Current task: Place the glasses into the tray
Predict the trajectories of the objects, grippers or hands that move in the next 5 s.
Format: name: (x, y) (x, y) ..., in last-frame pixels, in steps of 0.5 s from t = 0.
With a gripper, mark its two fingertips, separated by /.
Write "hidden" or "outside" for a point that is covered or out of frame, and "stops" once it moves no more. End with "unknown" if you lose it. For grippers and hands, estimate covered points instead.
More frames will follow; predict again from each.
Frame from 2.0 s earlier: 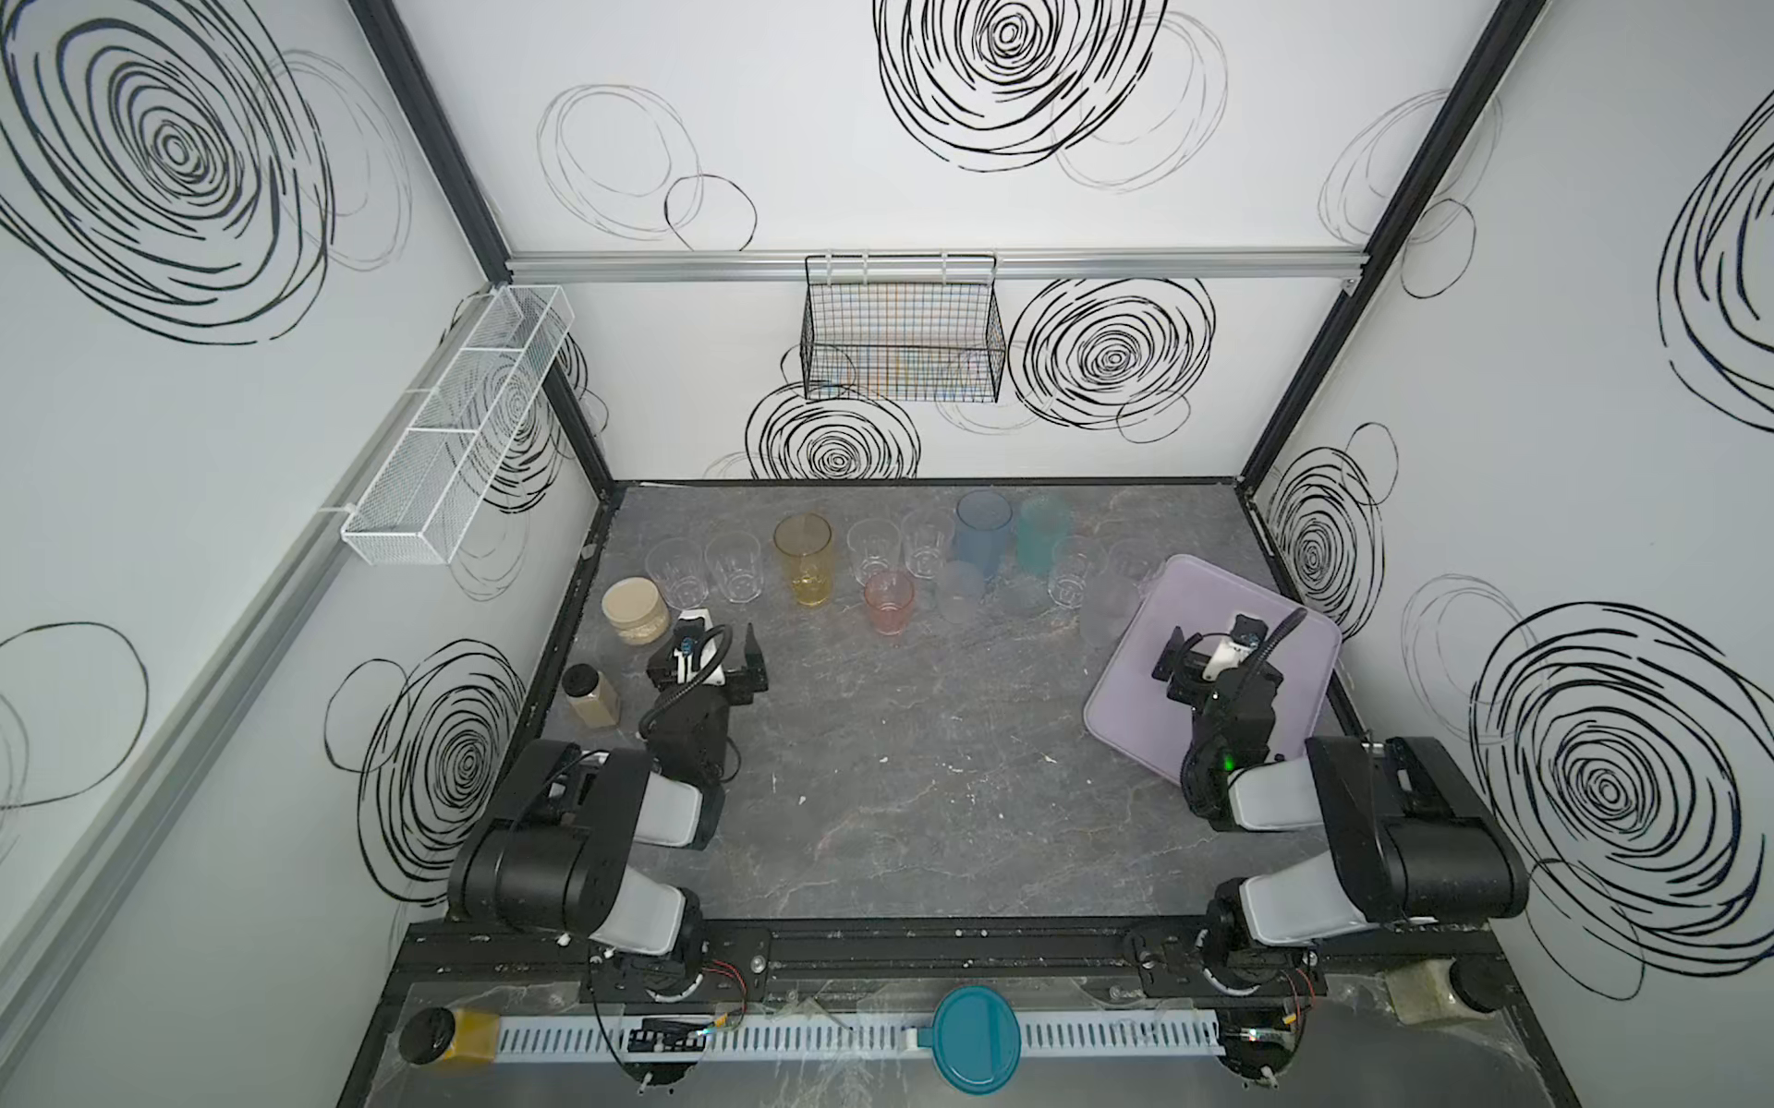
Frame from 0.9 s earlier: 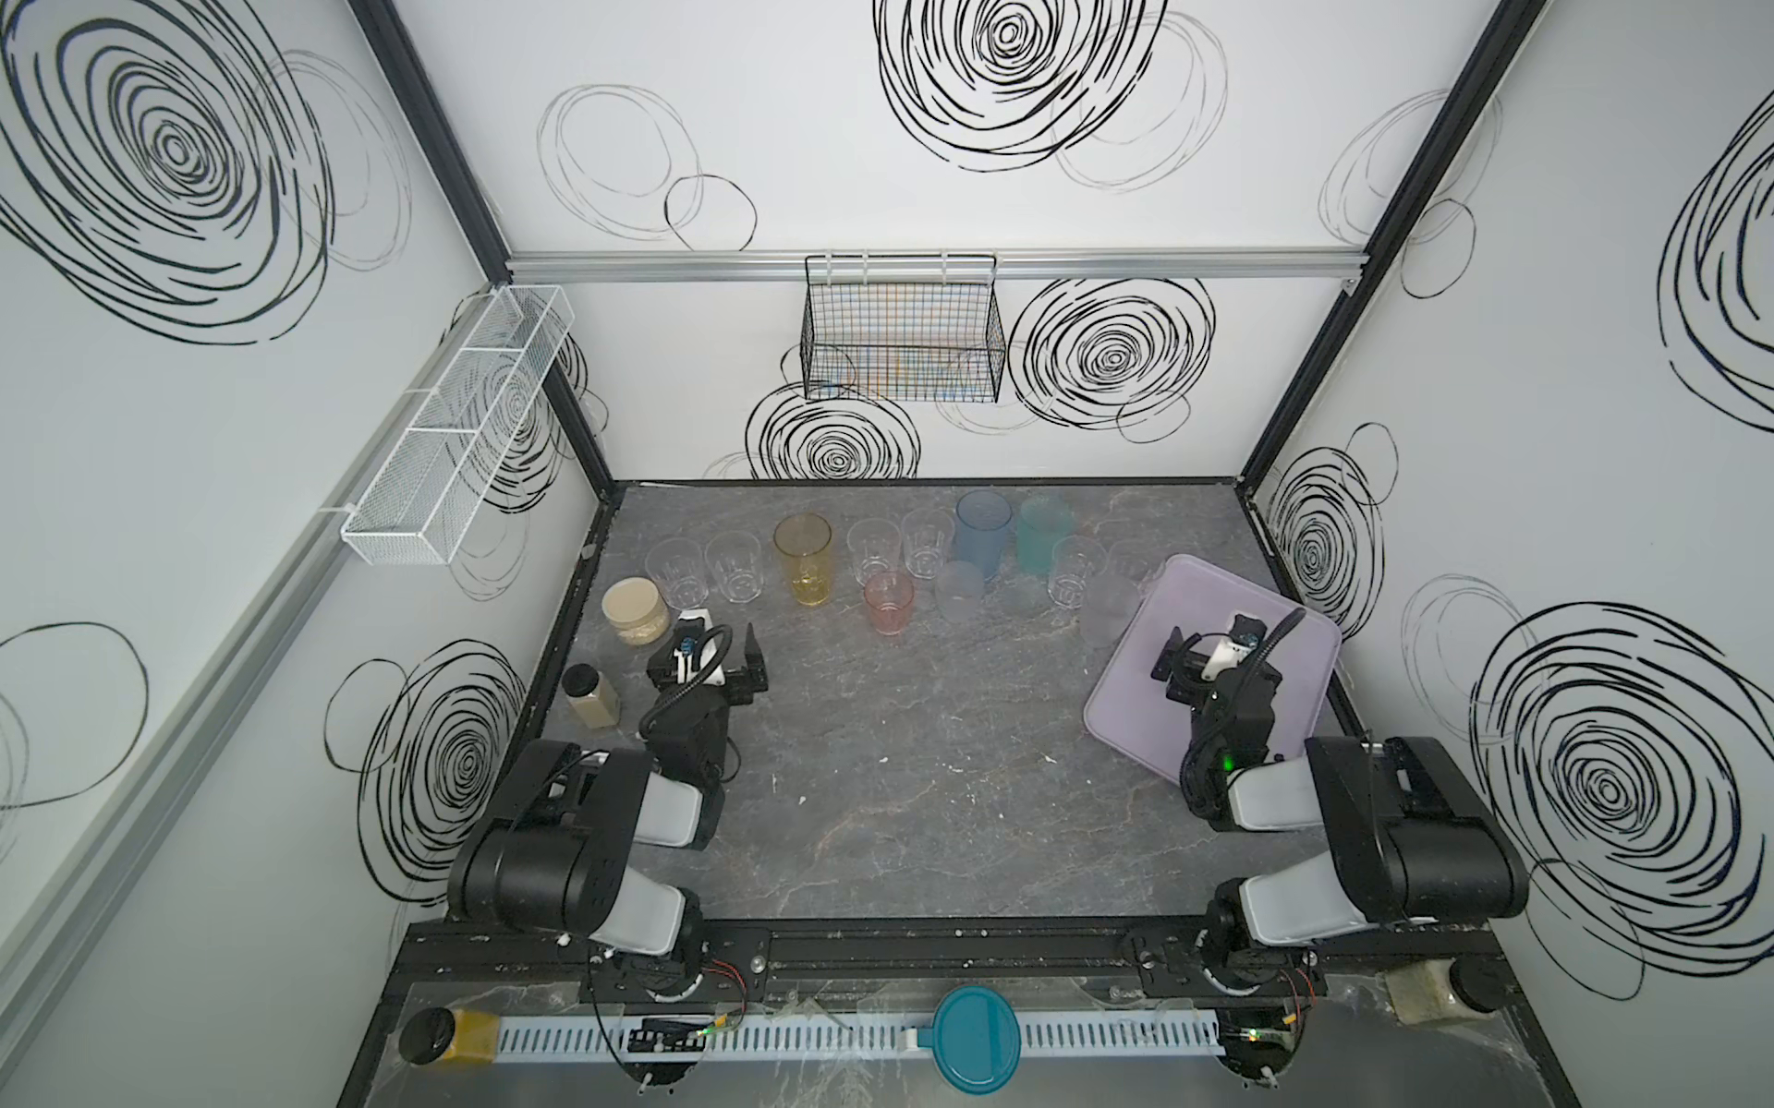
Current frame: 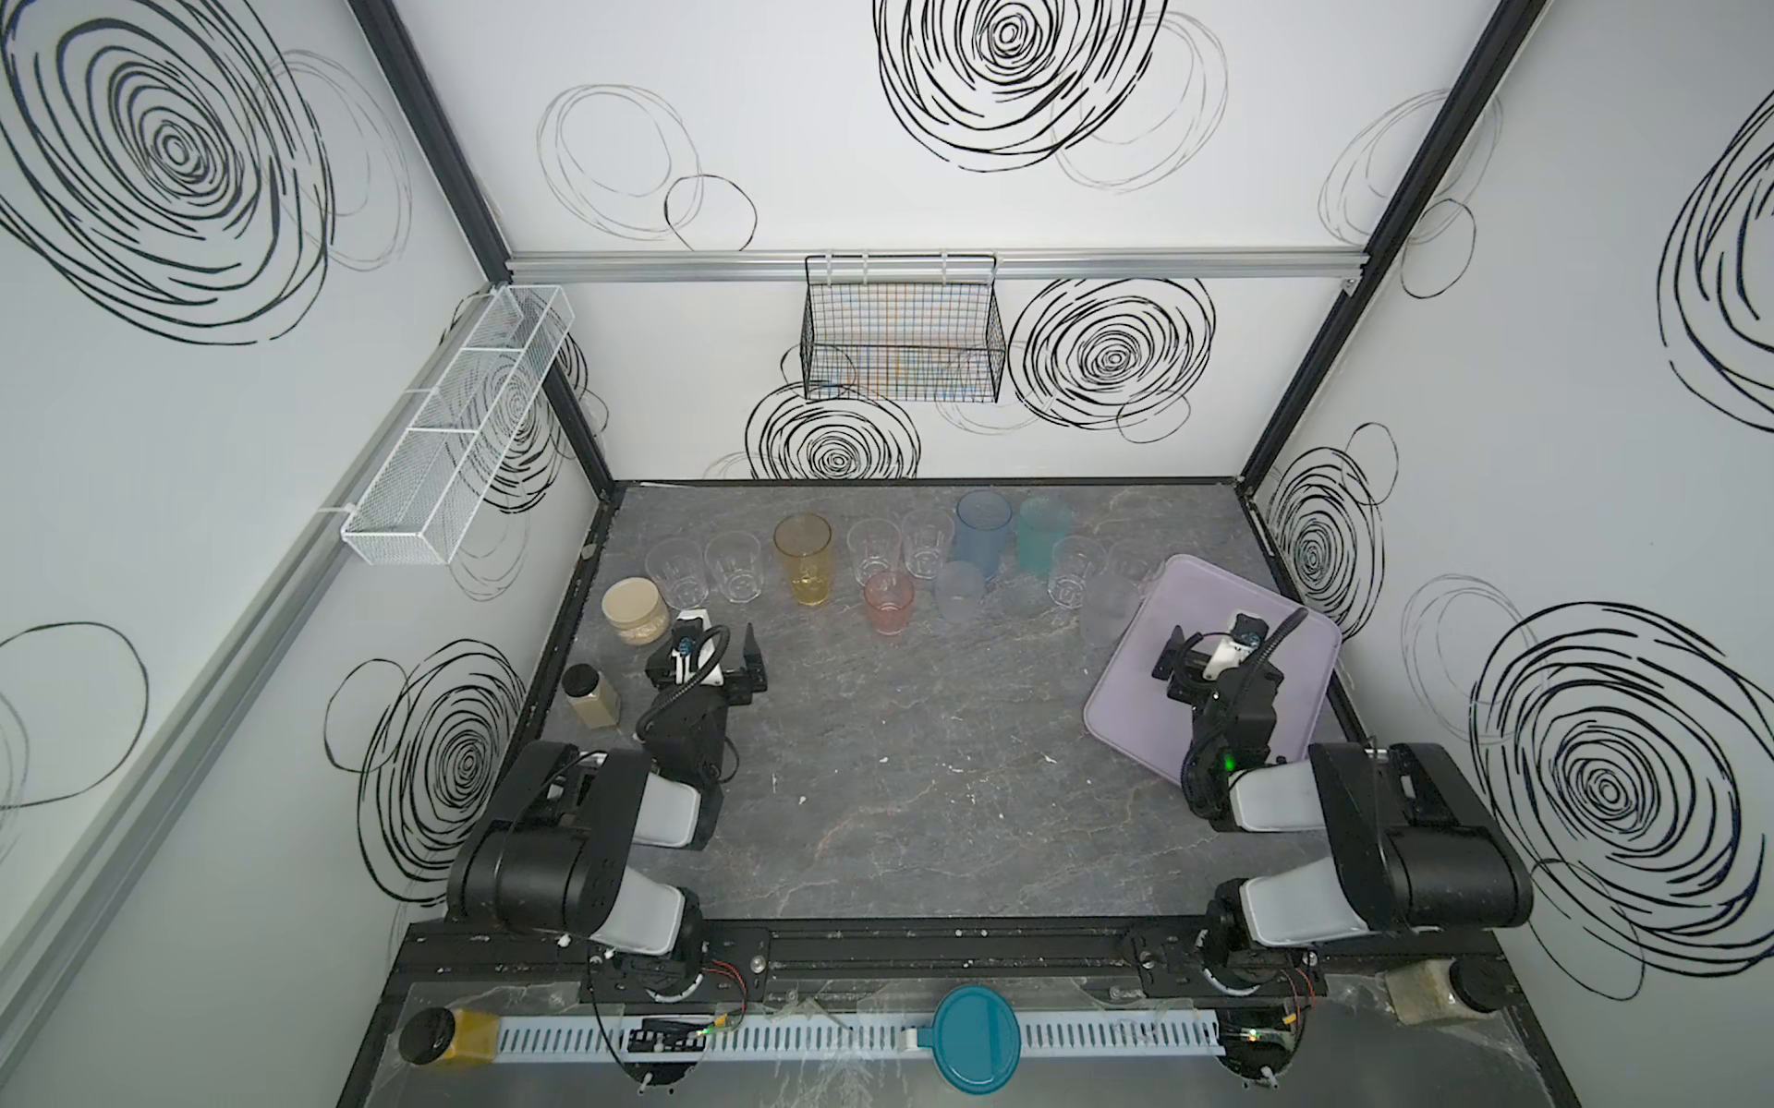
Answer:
lavender tray: (1217, 684) (1217, 684) (1217, 684) (1217, 684) (1217, 684) (1217, 684) (1217, 684) (1217, 684) (1175, 713) (1106, 729) (1103, 729)
robot's left gripper: (682, 633)/(749, 628) (689, 629)/(761, 625) (678, 610)/(750, 591) (699, 612)/(759, 590) (834, 660)/(900, 666) (820, 658)/(888, 663) (806, 658)/(873, 660) (830, 675)/(897, 682) (813, 669)/(881, 674) (793, 675)/(861, 676) (818, 692)/(883, 697)
robot's right gripper: (1173, 628)/(1242, 646) (1187, 606)/(1255, 630) (1185, 570)/(1230, 611) (1109, 653)/(1156, 685) (1059, 713)/(1114, 731) (1006, 756)/(1062, 763) (1030, 715)/(1089, 724) (1066, 727)/(1124, 738) (974, 717)/(1025, 733) (930, 701)/(978, 713) (977, 764)/(1023, 767)

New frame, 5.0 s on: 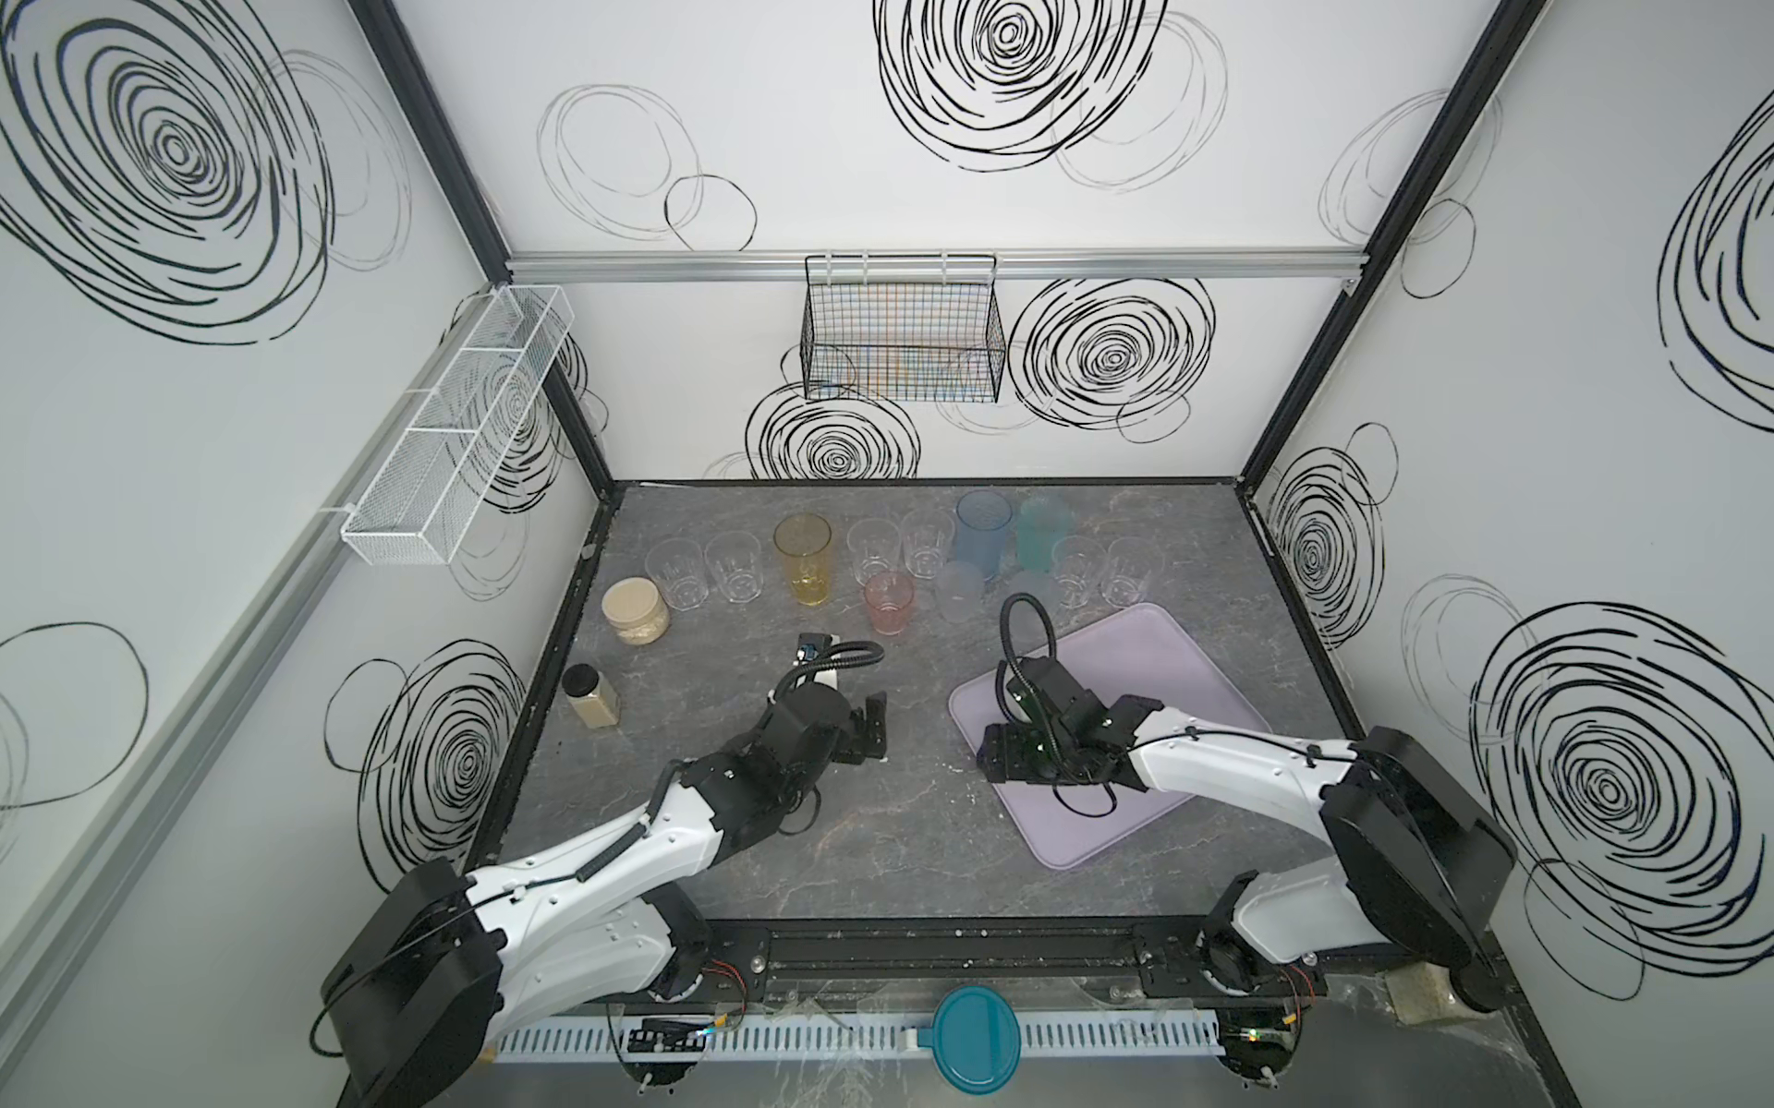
lavender tray: (1103, 729) (1051, 726) (1024, 721) stops
blue glass: (981, 535) (981, 535) (981, 535) (981, 535) (981, 535) (981, 535) (979, 535) (986, 516) (991, 510) (953, 604) (907, 662)
robot's left gripper: (818, 692)/(883, 697) (753, 674)/(820, 661) (753, 683)/(821, 671) (827, 717)/(894, 727) (807, 690)/(871, 685) (806, 691)/(869, 686) (808, 691)/(871, 687) (806, 686)/(870, 681) (807, 660)/(871, 657) (749, 652)/(811, 634) (771, 681)/(833, 667)
robot's right gripper: (977, 764)/(1023, 767) (892, 744)/(921, 746) (865, 693)/(904, 696) (1038, 568)/(1080, 577) (1056, 532)/(1096, 543) (992, 502)/(1026, 510) (995, 510)/(1011, 513) (1006, 506)/(1008, 506) (1048, 458)/(1048, 459) (978, 581)/(978, 581) (926, 621)/(926, 621)

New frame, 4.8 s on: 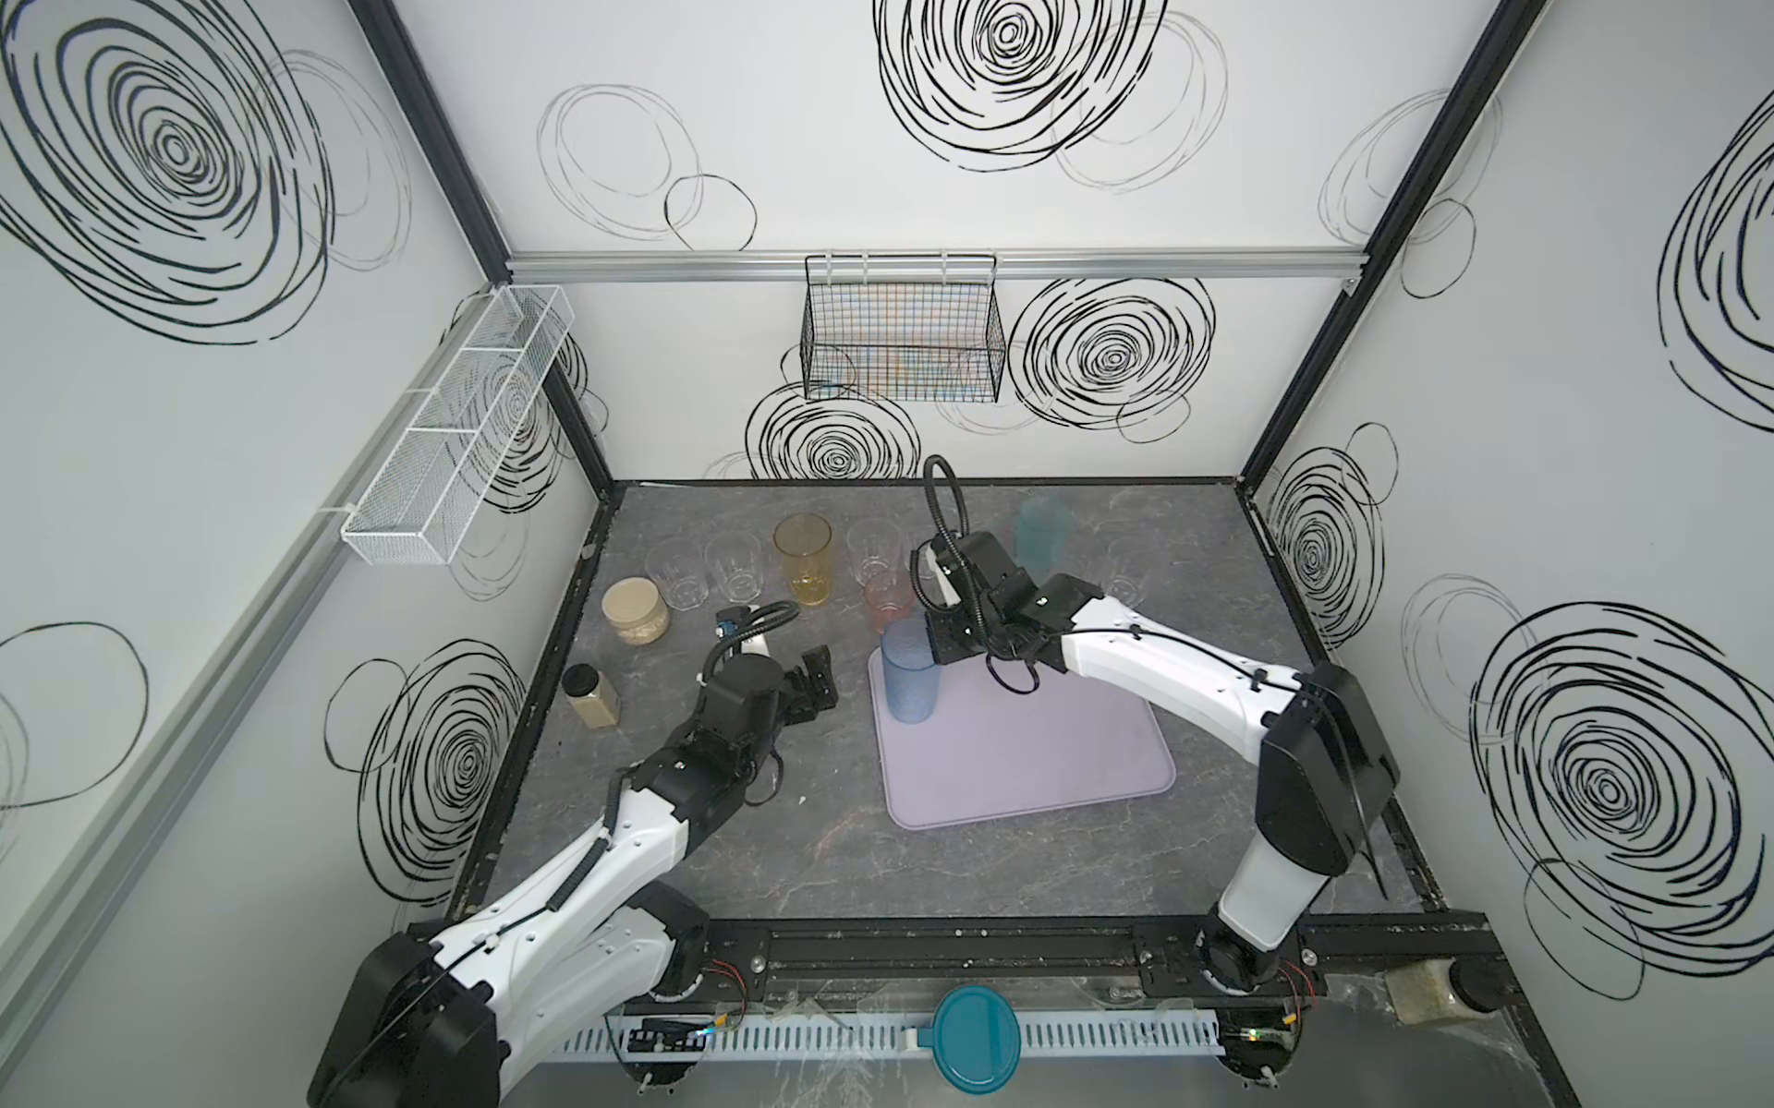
blue glass: (912, 670) (897, 646) stops
amber glass: (804, 557) (804, 557) (804, 557) (804, 557) (805, 557) (806, 557) (808, 548) (812, 528) (831, 555) (849, 630) (851, 646)
robot's left gripper: (762, 666)/(825, 650) (770, 678)/(832, 664) (766, 675)/(828, 660) (750, 643)/(816, 629) (742, 515)/(790, 508) (757, 541)/(797, 538) (770, 533)/(790, 533) (785, 530)/(787, 530) (799, 522)/(801, 522) (806, 630)/(808, 631) (821, 634)/(823, 635)
robot's right gripper: (935, 631)/(936, 631) (922, 610)/(923, 609) (911, 614)/(918, 612) (891, 621)/(924, 608) (942, 646)/(982, 634) (971, 673)/(1010, 663) (963, 684)/(1001, 675) (967, 685)/(1005, 677) (986, 683)/(1024, 681) stops

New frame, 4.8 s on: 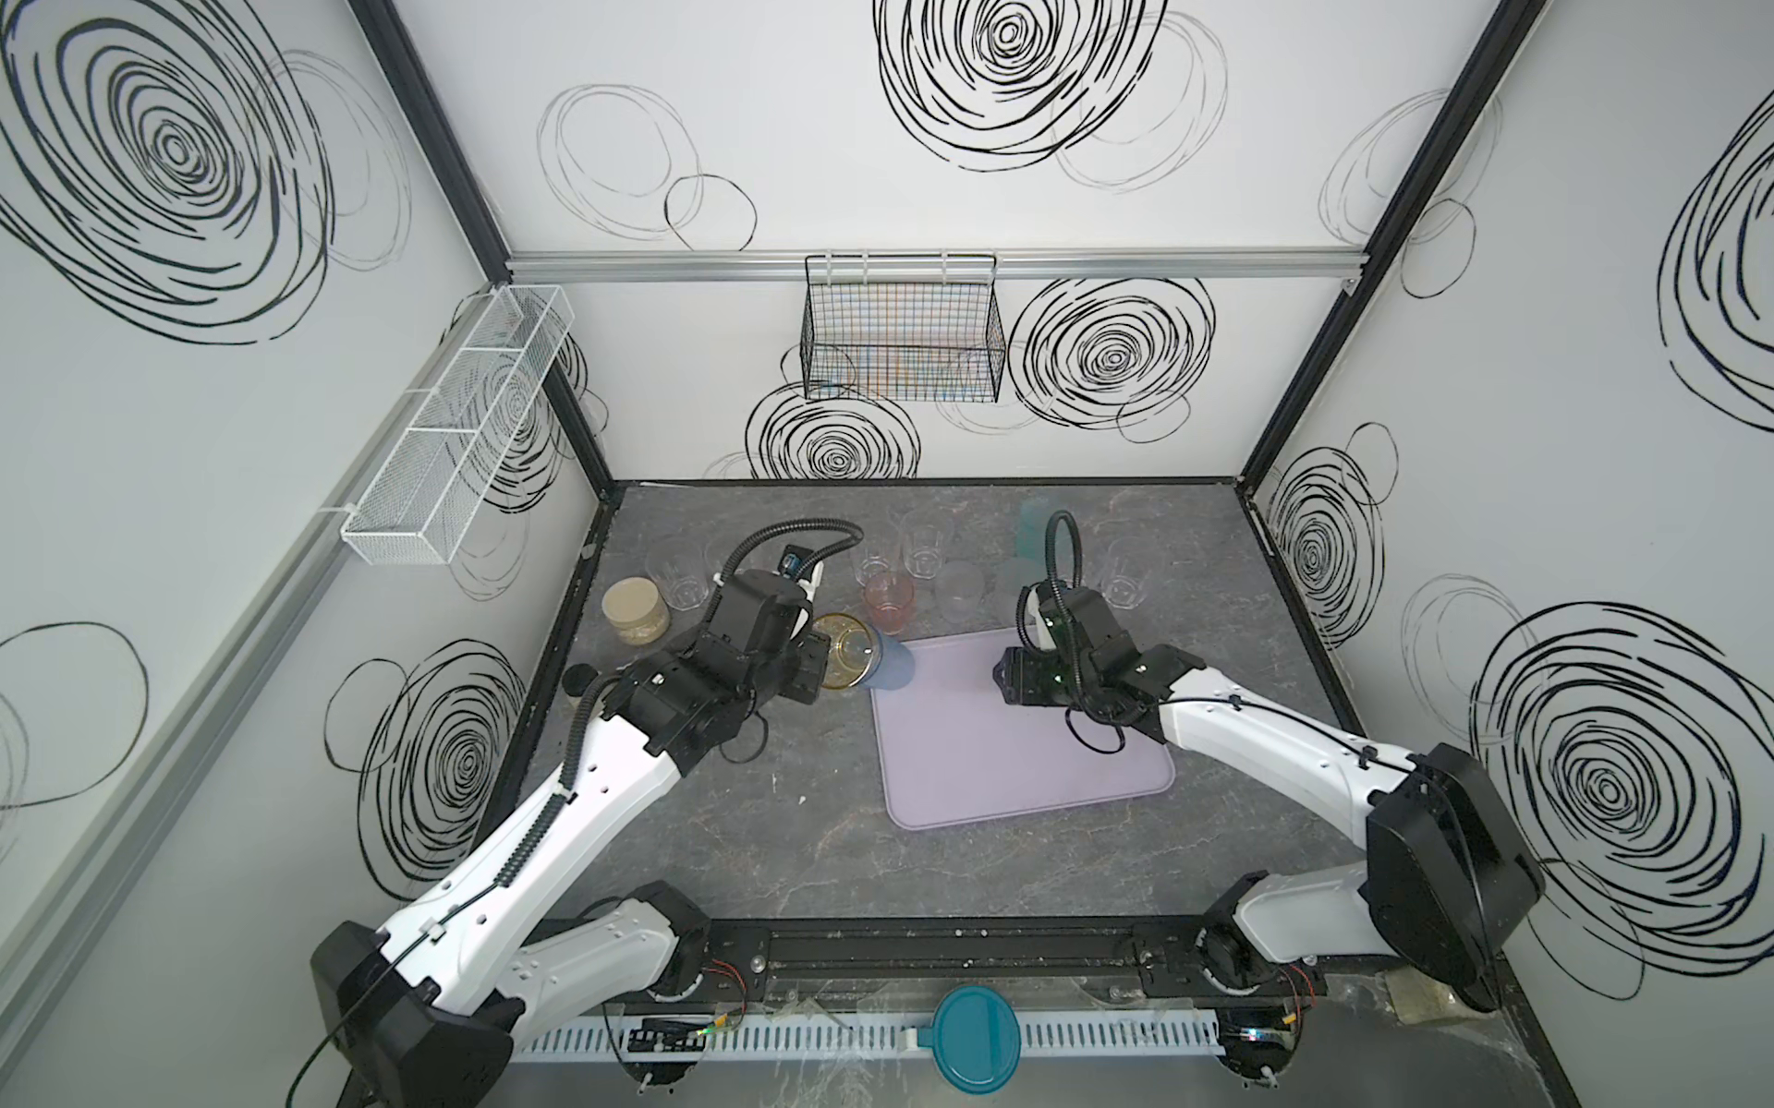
blue glass: (884, 645) (894, 637) (905, 629) (915, 620) (912, 662) (910, 704) (901, 723) (900, 718) (901, 705) stops
amber glass: (843, 654) (863, 634) (883, 615) (904, 596) (881, 597) (857, 598) (834, 629) (834, 641) (832, 622) (819, 591) (806, 582)
robot's left gripper: (807, 637)/(808, 638) (835, 630)/(838, 631) (860, 592)/(862, 593) (873, 578)/(875, 578) (878, 555)/(880, 556) (849, 576)/(851, 577) (804, 619)/(805, 619) (803, 633)/(805, 633) (803, 628)/(805, 628) (783, 581)/(784, 581) (774, 580)/(776, 580)
robot's right gripper: (992, 676)/(1028, 678) (993, 679)/(1029, 681) (994, 682)/(1030, 684) (990, 683)/(1026, 685) (989, 685)/(1025, 687) (964, 709)/(1005, 701) (942, 800)/(983, 765) (920, 763)/(957, 737) (929, 732)/(943, 724) (934, 672)/(939, 670) (949, 750)/(979, 731)

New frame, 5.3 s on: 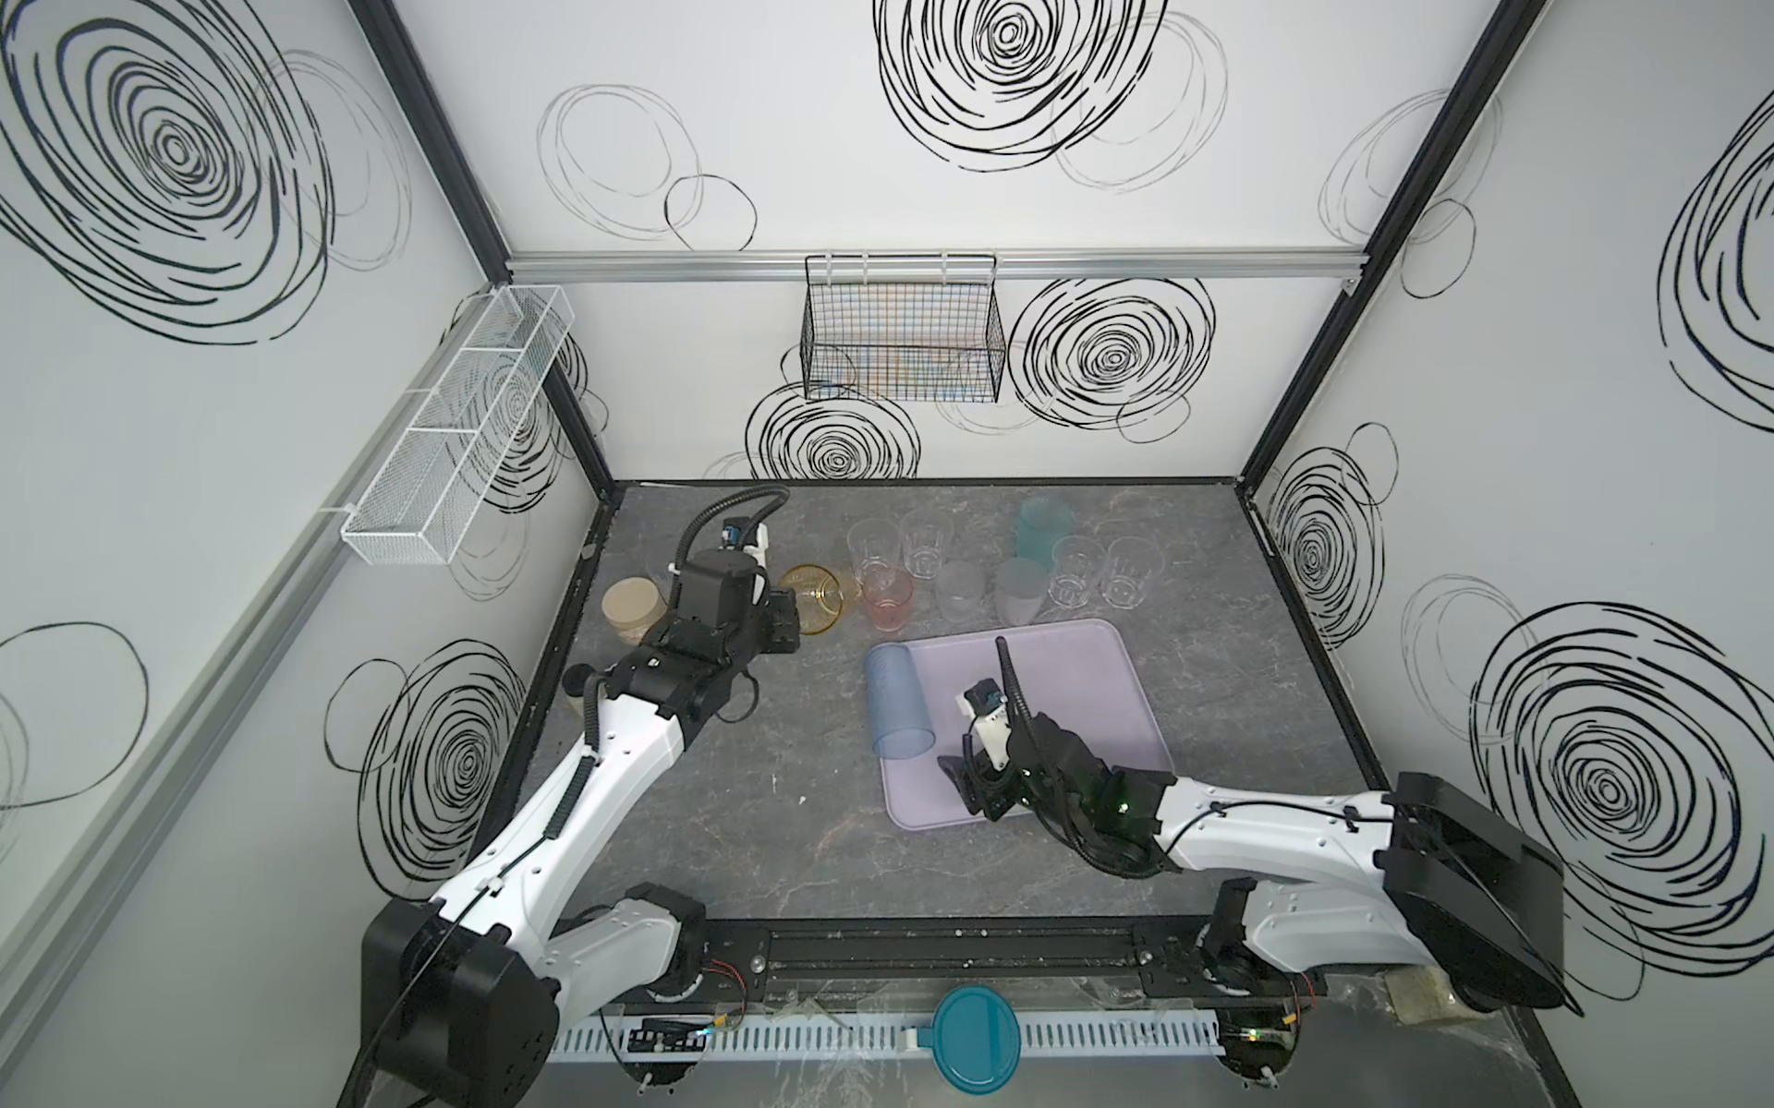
blue glass: (898, 701) (899, 700) (899, 694) (888, 673) (894, 670) (913, 665) (912, 655) (904, 649) stops
amber glass: (809, 598) (812, 599) (806, 598) (791, 582) (784, 583) (788, 592) (796, 597) (800, 602) (811, 633) (849, 703) (887, 720)
robot's left gripper: (781, 597)/(783, 597) (782, 601)/(784, 601) (779, 602)/(781, 602) (744, 581)/(747, 580) (747, 584)/(749, 584) (749, 598)/(751, 597) (761, 600)/(764, 600) (767, 601)/(769, 601) (761, 624)/(763, 624) (809, 695)/(811, 696) (860, 709)/(862, 710)
robot's right gripper: (940, 767)/(976, 737) (920, 751)/(956, 723) (927, 717)/(938, 710) (918, 650)/(921, 648) (910, 655)/(912, 654) (945, 660)/(948, 660) (936, 654)/(944, 651) (912, 640)/(930, 635) (902, 630)/(935, 623) (938, 617)/(974, 612) (999, 619)/(1032, 620)

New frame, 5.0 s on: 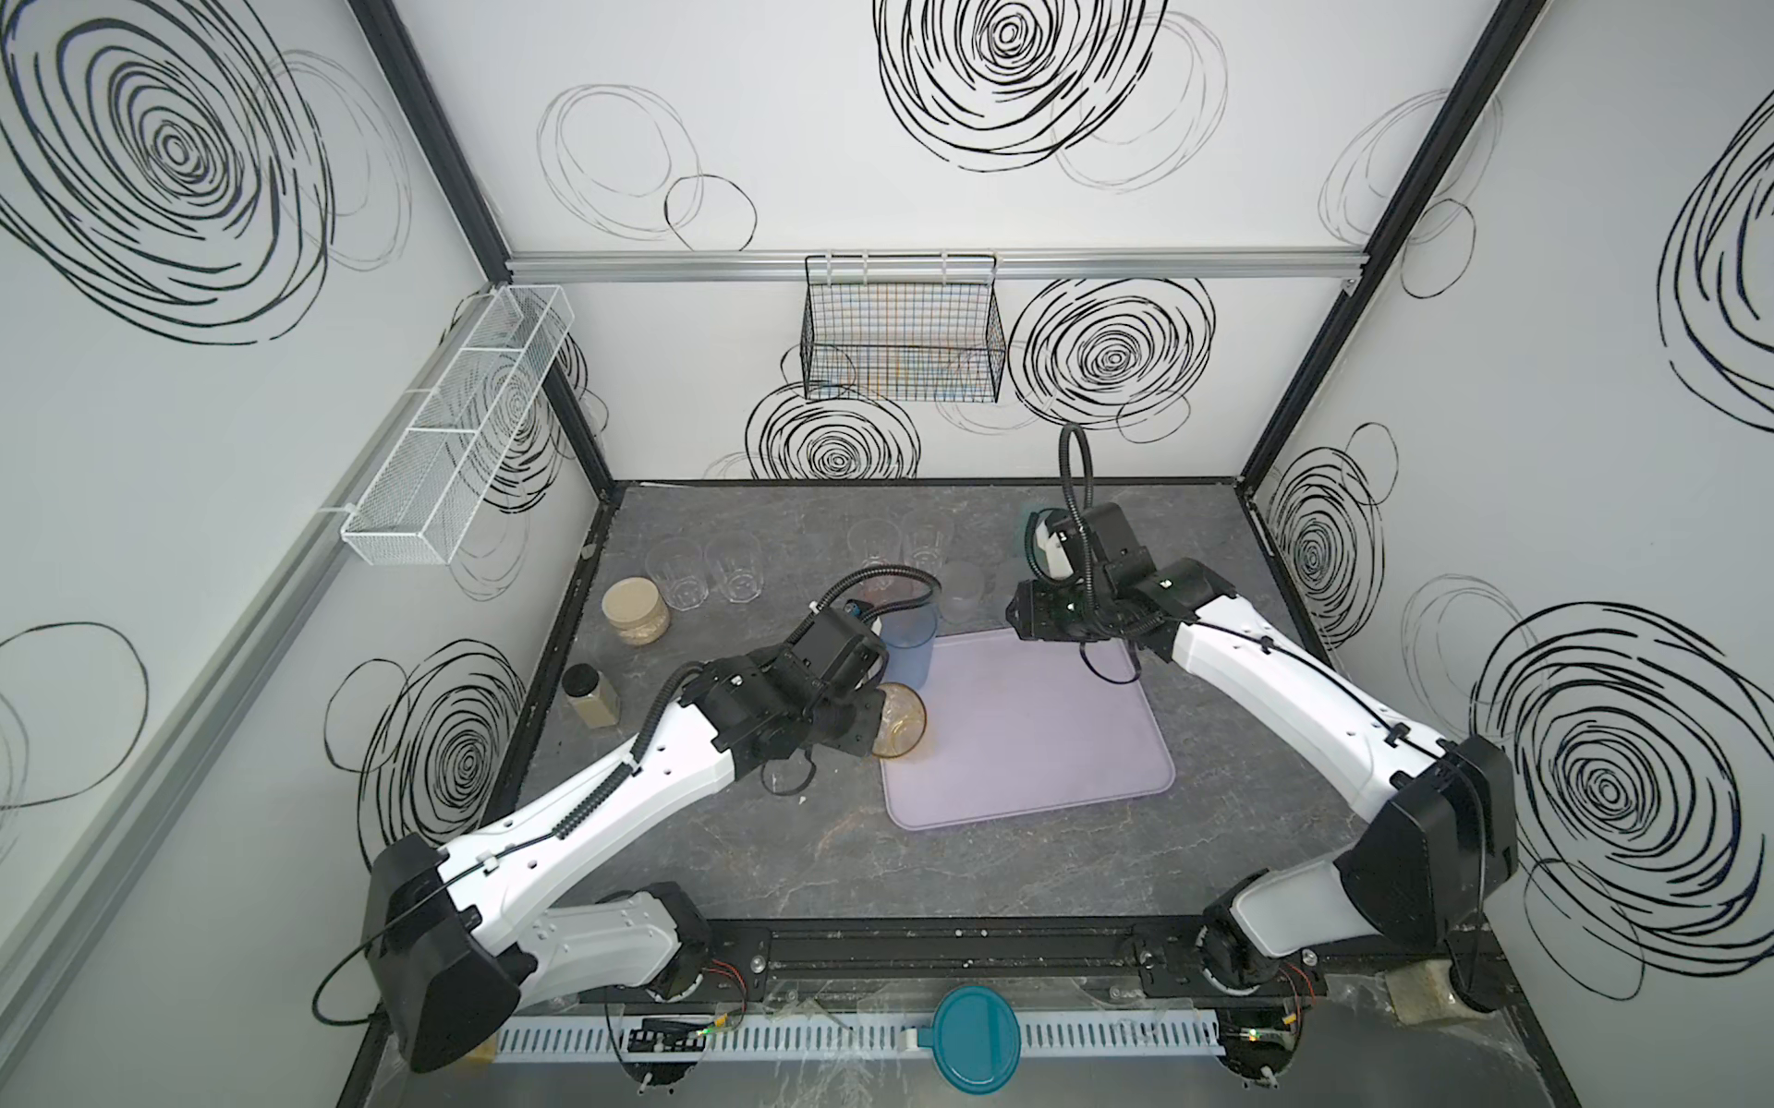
robot's left gripper: (861, 709)/(862, 709) (871, 693)/(873, 694) (874, 685)/(875, 685) (871, 677)/(886, 683) (871, 660)/(893, 668) (872, 657)/(893, 664) (866, 651)/(882, 656) (771, 564)/(845, 570) (715, 605)/(785, 590) (741, 612)/(811, 601) (752, 619)/(821, 613)
robot's right gripper: (1001, 618)/(1034, 620) (1001, 621)/(1032, 623) (1005, 622)/(1036, 625) (1005, 622)/(1036, 625) (1004, 627)/(1034, 630) (1001, 631)/(1032, 634) (1001, 626)/(1031, 629) (1064, 544)/(1095, 553) (1074, 510)/(1104, 522) (1050, 520)/(1072, 528) (1059, 523)/(1063, 524)

